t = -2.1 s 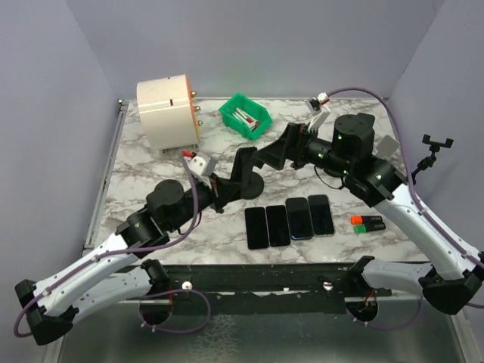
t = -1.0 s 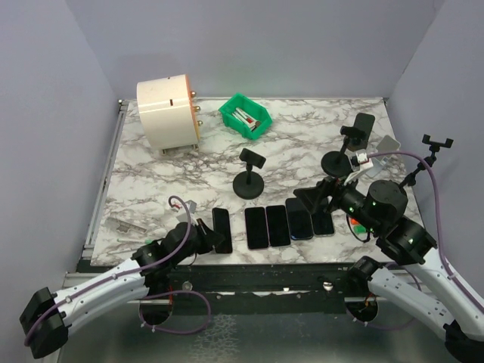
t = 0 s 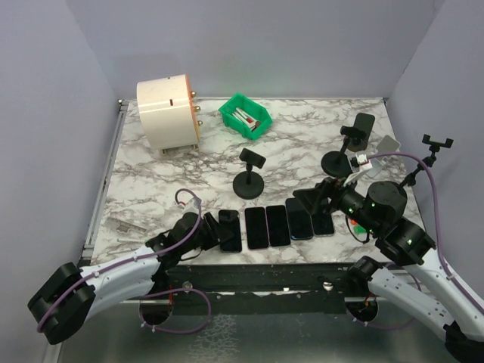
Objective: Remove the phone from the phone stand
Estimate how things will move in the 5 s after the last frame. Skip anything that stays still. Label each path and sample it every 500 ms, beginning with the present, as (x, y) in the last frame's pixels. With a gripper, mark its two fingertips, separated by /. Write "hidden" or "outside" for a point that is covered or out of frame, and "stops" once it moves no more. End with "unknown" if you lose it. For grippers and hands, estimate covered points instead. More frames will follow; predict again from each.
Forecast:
black round-base phone stand: (249, 175) (249, 175) (249, 175) (249, 175) (249, 175) (249, 175) (249, 175) (257, 175) (276, 169) (299, 161) (302, 159)
robot's left gripper: (224, 236)/(231, 233) (222, 234)/(233, 230) (214, 234)/(230, 228) (207, 202)/(228, 200) (187, 191)/(211, 192) stops
robot's right gripper: (295, 190)/(315, 184) (292, 192)/(313, 186) (288, 195)/(309, 189) (265, 182)/(285, 173) (251, 164)/(272, 154) (252, 159)/(267, 158) (256, 162)/(263, 162) (271, 159)/(271, 159) (302, 149)/(303, 149) (315, 142)/(316, 142) (321, 140)/(321, 140)

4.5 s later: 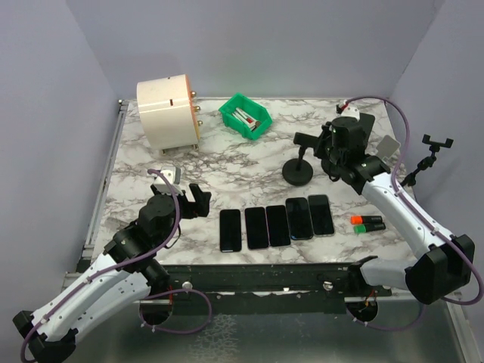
black round-base phone stand: (300, 160) (303, 159) (303, 151) (304, 147) (306, 150) stops
robot's left gripper: (185, 191)/(209, 193) (184, 191)/(209, 192) (184, 191)/(208, 192) (184, 191)/(208, 192) (184, 191)/(208, 192) (184, 191)/(208, 192) (184, 191)/(208, 192) (184, 191)/(208, 192) (184, 191)/(208, 192) (182, 191)/(209, 192) (173, 197)/(198, 186)
robot's right gripper: (316, 142)/(316, 142) (321, 140)/(322, 140) (323, 134)/(324, 134) (323, 131)/(323, 131) (326, 132)/(326, 132) (321, 126)/(334, 129) (320, 126)/(330, 128) (322, 135)/(327, 136) (319, 133)/(331, 136) (326, 128)/(342, 131) (334, 133)/(359, 142)

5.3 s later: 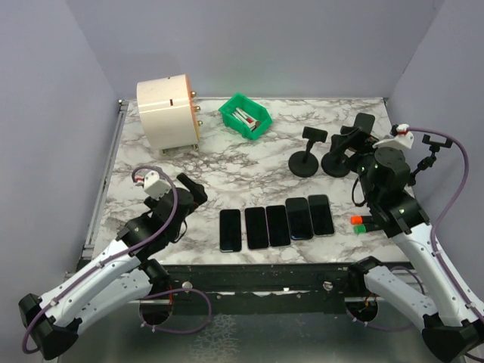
robot's left gripper: (179, 201)/(201, 186) (192, 188)/(220, 188) (189, 186)/(216, 189) (189, 185)/(216, 189) (189, 185)/(216, 189) (195, 192)/(222, 192) (204, 214)/(227, 211) (207, 233)/(228, 227) (211, 234)/(231, 228) (210, 229)/(231, 223) (208, 204)/(232, 202)
robot's right gripper: (335, 135)/(359, 148) (322, 155)/(348, 157) (307, 163)/(328, 167) (304, 169)/(308, 170) (297, 178)/(300, 179) (302, 171)/(317, 177) (322, 196)/(341, 210) (316, 201)/(332, 213) (314, 206)/(327, 215) (314, 202)/(332, 213) (329, 161)/(349, 168)

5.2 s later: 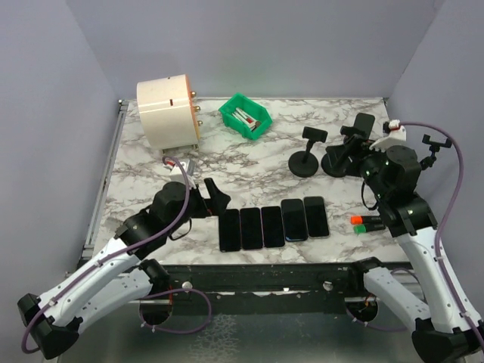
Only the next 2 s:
robot's left gripper: (204, 197)/(229, 197) (193, 149)/(224, 153) (168, 127)/(200, 115) (181, 114)/(215, 108) (163, 56)/(204, 58)
robot's right gripper: (328, 147)/(348, 150) (263, 122)/(293, 115) (286, 97)/(320, 105) (325, 92)/(358, 102) (370, 51)/(408, 57)

